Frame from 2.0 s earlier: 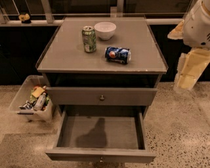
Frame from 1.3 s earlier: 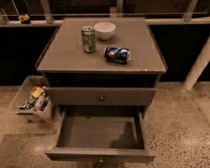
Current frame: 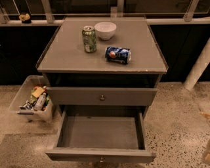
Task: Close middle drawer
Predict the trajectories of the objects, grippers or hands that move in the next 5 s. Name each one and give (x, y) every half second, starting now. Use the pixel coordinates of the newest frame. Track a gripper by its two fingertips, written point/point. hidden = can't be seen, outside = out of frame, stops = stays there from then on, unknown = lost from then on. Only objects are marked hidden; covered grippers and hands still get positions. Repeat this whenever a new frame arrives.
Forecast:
robot gripper: (200, 113)/(203, 161) (194, 125)/(198, 165) (187, 136)/(192, 167) (176, 153)/(180, 167) (164, 162)/(170, 167) (164, 164)/(169, 167) (158, 166)/(163, 167) (150, 167)/(155, 167) (142, 167)/(147, 167) (135, 164)/(142, 167) (135, 159)/(141, 167)

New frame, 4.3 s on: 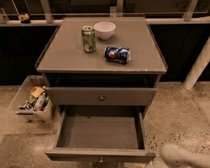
gray middle drawer: (101, 135) (102, 133) (102, 130) (102, 128) (102, 124) (102, 122) stops
robot gripper: (135, 166)/(142, 167) (135, 161)/(141, 167) (137, 157)/(141, 167) (140, 154)/(142, 167) (145, 149)/(141, 167) (149, 147)/(142, 167) (143, 150)/(144, 167) (136, 152)/(140, 167) (133, 152)/(138, 167) stops

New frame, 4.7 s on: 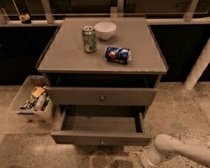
gray middle drawer: (102, 121) (102, 121) (102, 121) (102, 121) (102, 121) (102, 120) (103, 118) (103, 114) (103, 111) stops
robot gripper: (132, 152)/(138, 167) (132, 152)/(139, 167) (131, 152)/(140, 167) (132, 149)/(140, 167) (137, 144)/(141, 167) (141, 140)/(141, 167) (138, 134)/(137, 165) (136, 127)/(133, 159) (135, 120)/(130, 149) (135, 117)/(129, 147) (135, 120)/(131, 154)

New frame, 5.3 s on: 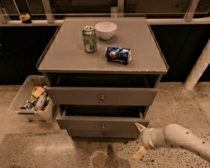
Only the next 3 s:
gray middle drawer: (103, 110) (103, 110) (103, 109) (103, 107) (103, 107) (103, 106) (103, 105)
robot gripper: (135, 123)/(133, 158) (133, 122)/(132, 153) (131, 122)/(131, 149) (131, 121)/(129, 146) (132, 121)/(129, 146) (132, 120)/(128, 144) (130, 116)/(125, 140)

